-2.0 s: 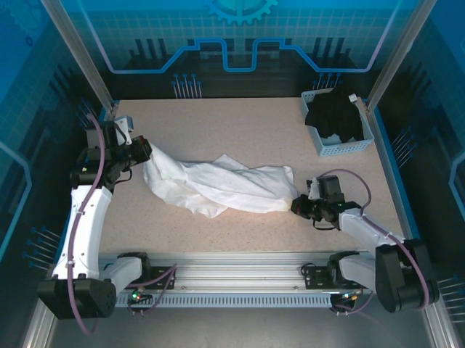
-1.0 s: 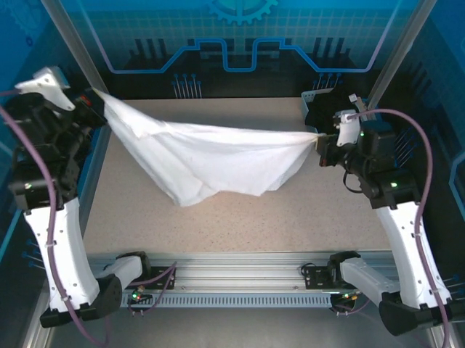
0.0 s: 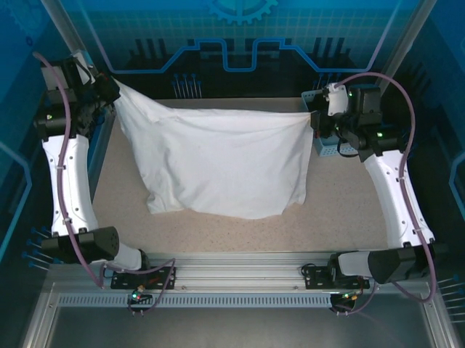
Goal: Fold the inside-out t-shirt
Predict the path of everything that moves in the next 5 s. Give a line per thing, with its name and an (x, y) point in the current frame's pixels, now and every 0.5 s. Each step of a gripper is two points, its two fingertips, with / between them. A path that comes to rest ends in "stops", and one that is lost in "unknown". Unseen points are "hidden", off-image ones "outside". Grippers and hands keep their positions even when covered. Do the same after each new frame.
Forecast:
white t-shirt: (218, 157) (207, 136) (194, 181) (212, 165) (214, 159) stops
robot's left gripper: (112, 84)/(113, 84) (55, 90)/(55, 90) (24, 52)/(25, 52) (136, 67)/(136, 67) (147, 112)/(159, 100) (234, 169)/(248, 174) (272, 186)/(278, 201) (278, 188)/(278, 188) (276, 182)/(276, 182) (275, 187)/(275, 187) (275, 187)/(275, 187)
robot's right gripper: (313, 117)/(313, 117) (361, 121)/(361, 121) (379, 111)/(380, 111) (301, 90)/(301, 90) (284, 118)/(294, 118) (297, 192)/(308, 193) (299, 187)/(300, 187) (296, 181)/(297, 181) (298, 169)/(304, 172) (286, 186)/(299, 189) (284, 187)/(291, 189)

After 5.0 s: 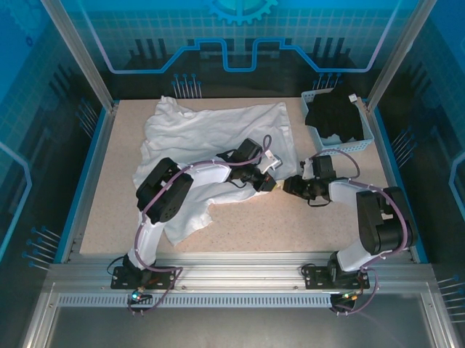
robot's left gripper: (275, 187)/(275, 187) (275, 183)/(275, 183) (269, 176)/(269, 176) (264, 179)/(266, 179) (250, 188)/(258, 188) (248, 189)/(254, 189) (247, 189)/(254, 189) (249, 189)/(256, 190) (265, 187)/(273, 194) (267, 184)/(275, 191) (255, 188)/(264, 195)
robot's right gripper: (284, 187)/(291, 189) (295, 170)/(295, 171) (285, 154)/(290, 154) (278, 161)/(286, 161) (277, 163)/(286, 160) (265, 164)/(273, 159) (264, 161)/(267, 158) (279, 157)/(280, 156) (290, 172)/(290, 172) (307, 184)/(308, 184) (313, 184)/(320, 187)

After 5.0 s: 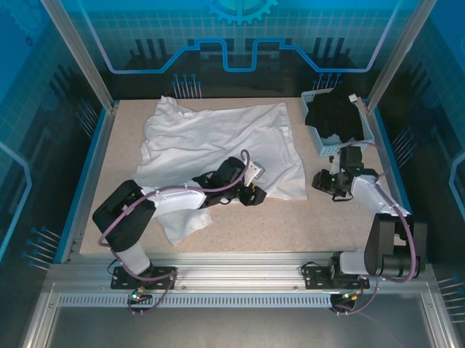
white t-shirt: (215, 159) (215, 159) (215, 159) (215, 159) (215, 159) (214, 159) (214, 159) (214, 159) (214, 158) (215, 155) (219, 150)
robot's left gripper: (256, 188)/(264, 195) (249, 189)/(259, 195) (248, 190)/(257, 197) (247, 191)/(256, 197) (246, 190)/(256, 197) (207, 202)/(219, 204) (167, 233)/(181, 227) (165, 242)/(173, 237) (172, 240)/(172, 239) (164, 198)/(165, 198) (102, 135)/(103, 135)
robot's right gripper: (315, 184)/(322, 187) (298, 194)/(306, 195) (299, 193)/(307, 194) (299, 195)/(306, 196) (303, 194)/(304, 194) (301, 181)/(302, 181) (297, 176)/(298, 176) (297, 175)/(297, 175) (297, 175)/(298, 175) (316, 165)/(317, 165) (348, 130)/(348, 130)

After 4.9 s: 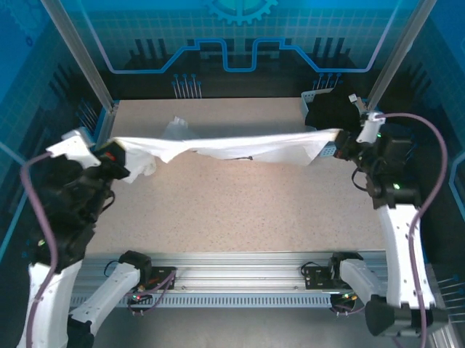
white t-shirt: (218, 147) (226, 165) (213, 132) (208, 119) (218, 147) (224, 170) (217, 167) (217, 167) (217, 167) (217, 166) (219, 163)
robot's left gripper: (117, 141)/(117, 141) (113, 89)/(113, 89) (127, 74)/(128, 73) (54, 96)/(54, 96) (83, 56)/(84, 56) (160, 79)/(163, 78) (163, 123)/(175, 115) (178, 167)/(189, 159) (174, 186)/(187, 178) (172, 215)/(187, 207) (168, 240)/(181, 233)
robot's right gripper: (339, 134)/(340, 134) (356, 105)/(357, 105) (331, 84)/(332, 84) (374, 104)/(375, 104) (373, 91)/(374, 91) (300, 86)/(301, 86) (290, 132)/(298, 132) (302, 202)/(313, 204) (304, 206)/(307, 207) (308, 196)/(309, 196) (311, 184)/(312, 184)

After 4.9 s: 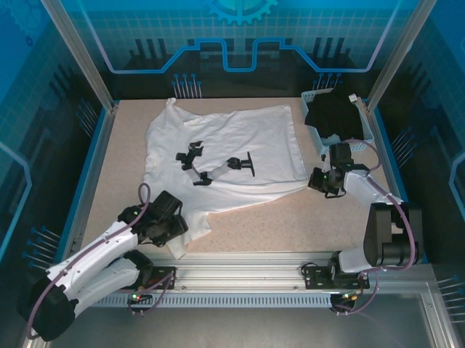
white t-shirt: (219, 163) (219, 163) (219, 164) (224, 155) (226, 139) (212, 143) (214, 169) (217, 173) (213, 162) (214, 158) (224, 162)
robot's left gripper: (167, 236)/(182, 229) (165, 252)/(177, 247) (168, 252)/(168, 252) (167, 210)/(167, 210) (142, 115)/(143, 115) (98, 113)/(98, 113) (78, 70)/(78, 70) (150, 73)/(151, 72) (169, 121)/(181, 115) (161, 170)/(172, 159) (162, 187)/(174, 174)
robot's right gripper: (312, 184)/(312, 184) (311, 183)/(311, 183) (311, 182)/(311, 183) (315, 178)/(315, 178) (322, 113)/(323, 113) (354, 108)/(355, 108) (382, 104)/(383, 104) (307, 93)/(307, 93) (283, 127)/(290, 126) (281, 159)/(288, 160) (308, 176)/(312, 176)

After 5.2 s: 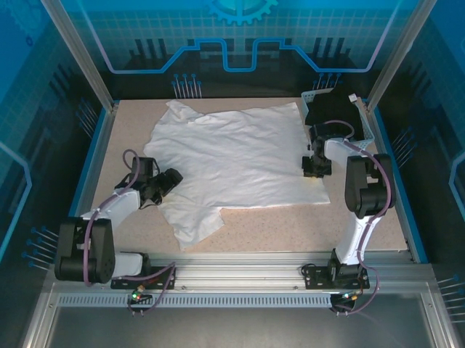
robot's left gripper: (166, 192)/(179, 179) (168, 191)/(183, 180) (156, 198)/(171, 185) (169, 216)/(186, 206) (175, 242)/(186, 238) (184, 241)/(184, 241) (181, 237)/(181, 237) (180, 235)/(180, 235) (179, 230)/(180, 230) (174, 219)/(175, 219) (176, 220)/(176, 220)
robot's right gripper: (309, 176)/(313, 176) (312, 174)/(316, 174) (307, 179)/(312, 180) (306, 188)/(316, 190) (306, 194)/(317, 197) (312, 191)/(322, 195) (322, 198)/(332, 203) (321, 201)/(327, 204) (326, 200)/(326, 200) (325, 198)/(326, 199) (320, 201)/(328, 204)

